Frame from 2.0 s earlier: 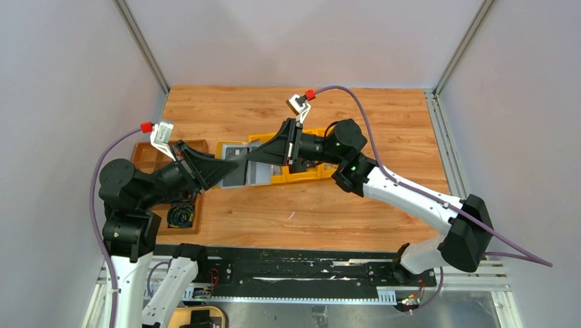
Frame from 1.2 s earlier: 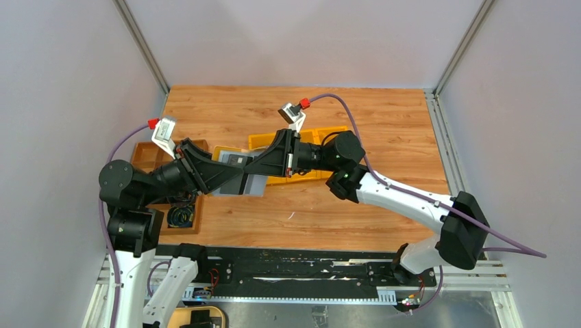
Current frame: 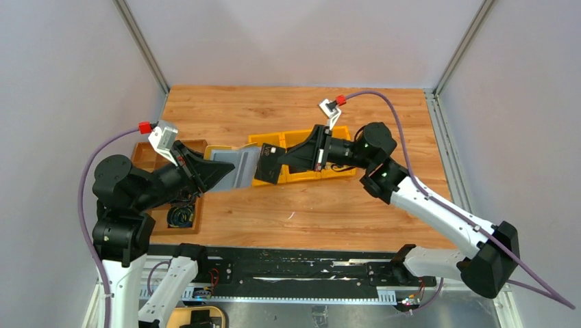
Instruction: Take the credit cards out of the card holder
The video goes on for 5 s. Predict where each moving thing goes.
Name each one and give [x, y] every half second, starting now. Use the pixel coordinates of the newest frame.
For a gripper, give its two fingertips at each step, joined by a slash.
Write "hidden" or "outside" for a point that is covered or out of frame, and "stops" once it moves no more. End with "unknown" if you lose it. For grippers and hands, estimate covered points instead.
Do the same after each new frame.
yellow card holder with grey sleeves: [231, 168] [236, 182] [238, 190] [239, 192] [239, 192] [239, 192] [239, 192] [238, 193] [236, 191] [235, 187] [228, 183]
black credit card: [270, 163] [296, 152] [302, 155] [301, 158] hidden hidden hidden hidden hidden hidden hidden
robot's left gripper: [232, 162]/[233, 164] [233, 177]/[235, 179] [237, 189]/[238, 192] [235, 188]/[236, 191] [234, 186]/[235, 190] [234, 186]/[234, 190] [233, 186]/[234, 189] [231, 187]/[232, 190] [230, 185]/[231, 188] [229, 183]/[231, 186] [227, 178]/[228, 181]
robot's right gripper: [277, 159]/[277, 159] [305, 144]/[305, 144] [300, 151]/[301, 151] [291, 130]/[300, 124] [282, 195]/[272, 174] [271, 194]/[268, 188] [267, 193]/[264, 187] [265, 207]/[261, 198] [265, 208]/[263, 204] [258, 194]/[257, 190] [248, 195]/[247, 194]

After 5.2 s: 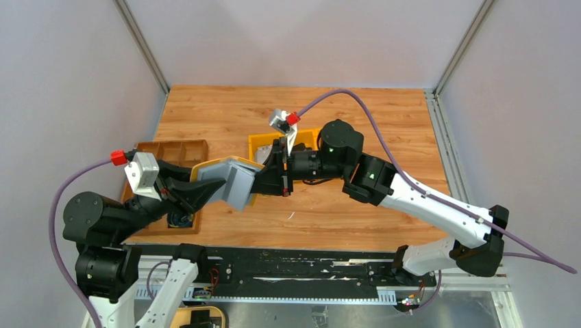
yellow card holder with grey sleeves: [226, 182] [219, 182] [211, 182] [209, 184] [223, 184] [245, 179] [234, 180] [212, 182] [216, 180] [229, 181] [231, 187]
second black credit card: hidden hidden hidden hidden [247, 184] [260, 179] hidden hidden hidden [246, 179] [249, 190]
robot's left gripper: [222, 172]/[225, 178] [218, 170]/[232, 189] [225, 181]/[238, 207] [218, 177]/[232, 197] [218, 185]/[221, 189] [229, 182]/[232, 187] [227, 174]/[239, 201] [219, 173]/[238, 202] [216, 175]/[231, 195] [214, 174]/[224, 186] [229, 180]/[231, 185]
robot's right gripper: [242, 188]/[242, 187] [245, 183]/[245, 183] [242, 184]/[243, 183] [234, 181]/[234, 181] [248, 184]/[248, 183] [268, 181]/[268, 181] [254, 185]/[254, 184] [235, 182]/[235, 181] [238, 177]/[238, 177] [255, 180]/[255, 179] [252, 193]/[252, 192]

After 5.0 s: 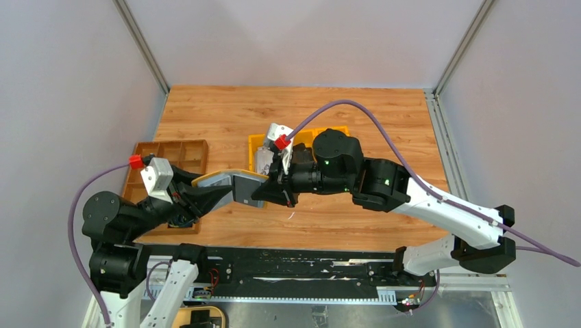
yellow card holder with grey sleeves: [231, 188] [236, 186] [240, 185] [243, 190] [245, 193] [247, 194] [250, 196] [251, 194] [250, 183] [249, 177] [248, 177]
silver credit card: [219, 188] [223, 187] [227, 185] [231, 189] [234, 192] [235, 193] [237, 195] [238, 193] [237, 183] [237, 177] [236, 177]
second black credit card: [249, 190] [253, 186] [255, 185] [257, 192] [260, 195] [263, 198] [265, 200] [265, 196] [265, 184] [265, 177] [264, 177]
robot's left gripper: [228, 179]/[231, 185] [235, 184]/[236, 187] [236, 174]/[238, 176] [243, 186]/[245, 188] [246, 187]/[247, 189] [248, 187]/[249, 189] [247, 192]/[248, 197] [246, 191]/[247, 193] [242, 176]/[244, 177] stops
robot's right gripper: [252, 193]/[252, 193] [259, 191]/[260, 182] [275, 155]/[282, 141] [255, 185]/[254, 171] [262, 197]/[256, 186] [257, 192]/[256, 191] [260, 196]/[260, 196] [266, 182]/[264, 173] [256, 174]/[256, 167] [252, 179]/[251, 174] [250, 176]/[249, 173]

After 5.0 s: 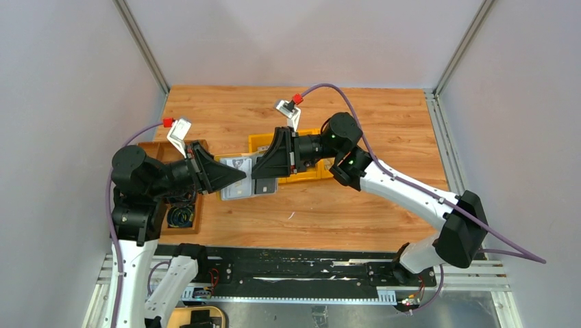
yellow card holder with grey sleeves: [249, 177] [242, 178] [242, 178] [242, 178] [238, 176] [238, 174] [240, 176] [234, 178] [234, 180] [234, 181] [228, 169]
silver credit card: [236, 177] [234, 177] [235, 178] [238, 179] [240, 177] [249, 175] [291, 153] [326, 142] [291, 143] [273, 157] [270, 159]
second black credit card: [265, 177] [258, 178] [260, 180] [260, 181] [257, 175] hidden [259, 177] [250, 177] [250, 179] [250, 181] [246, 167]
robot's left gripper: [245, 173]/[246, 175] [244, 174]/[245, 177] [245, 175]/[245, 179] [244, 176]/[245, 179] [243, 173]/[244, 176] [242, 171]/[243, 174] [239, 171]/[241, 174] [232, 173]/[234, 176] [232, 177]/[234, 180] stops
robot's right gripper: [250, 176]/[249, 173] [246, 175]/[246, 174] [248, 177]/[248, 177] [253, 177]/[253, 177] [254, 177]/[252, 175] [248, 173]/[248, 173] [295, 152]/[295, 152] [331, 137]/[331, 137] [292, 138]/[292, 138] [268, 151]/[268, 151] [259, 152]/[266, 152]

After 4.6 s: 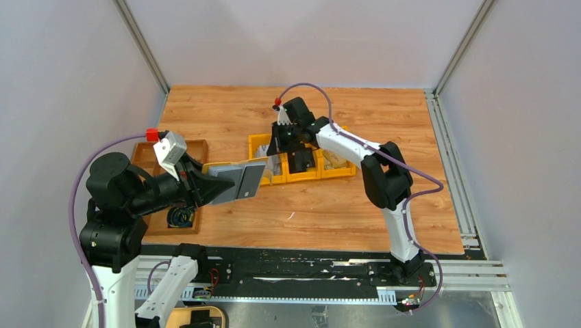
yellow card holder with grey sleeves: [234, 181] [227, 167] [220, 154] [220, 148] [221, 147] [228, 166] [235, 191] [236, 205] [234, 189] [236, 184] [248, 189]
second black credit card: [251, 181] [245, 165] [239, 150] [240, 142] [240, 141] [238, 156] [240, 179] [240, 194] [234, 176] [235, 168] [241, 178]
robot's left gripper: [232, 178]/[234, 182] [231, 178]/[233, 182] [220, 157]/[223, 159] [218, 145]/[221, 147] [218, 144]/[221, 146] [205, 152]/[229, 171] [226, 168]/[240, 193] [244, 195]/[245, 197] [240, 176]/[240, 177] [239, 169]/[239, 170] [236, 175]/[241, 187]
robot's right gripper: [267, 153]/[267, 153] [259, 152]/[267, 151] [266, 141]/[276, 135] [254, 161]/[252, 155] [245, 151]/[244, 150] [244, 158]/[244, 158] [257, 185]/[257, 185] [251, 192]/[251, 192] [247, 187]/[244, 180] [244, 169]/[243, 168] [246, 179]/[246, 178]

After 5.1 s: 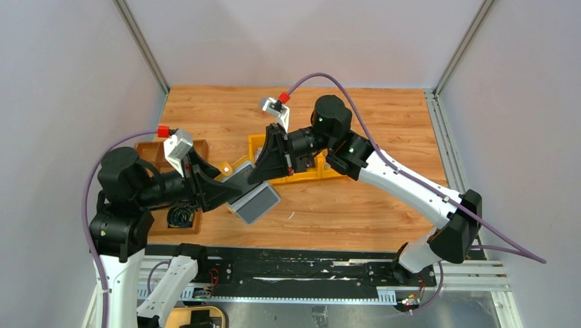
yellow card holder with grey sleeves: [250, 190] [254, 195] [253, 188] [249, 170] [247, 159] stops
second black credit card: [241, 179] [245, 187] [244, 182] [240, 167] [238, 156] stops
robot's left gripper: [238, 179]/[242, 190] [243, 193]/[244, 196] [243, 189]/[243, 190] [237, 168]/[237, 168] [238, 159]/[238, 159] stops
robot's right gripper: [247, 180]/[247, 180] [250, 190]/[250, 189] [251, 185]/[248, 177] [275, 150]/[278, 140] [247, 164]/[248, 162] [248, 162]/[246, 160] [248, 161]/[246, 160] [243, 161]/[243, 161] [245, 162]/[245, 162] [251, 165]/[250, 163] [246, 158]/[246, 157]

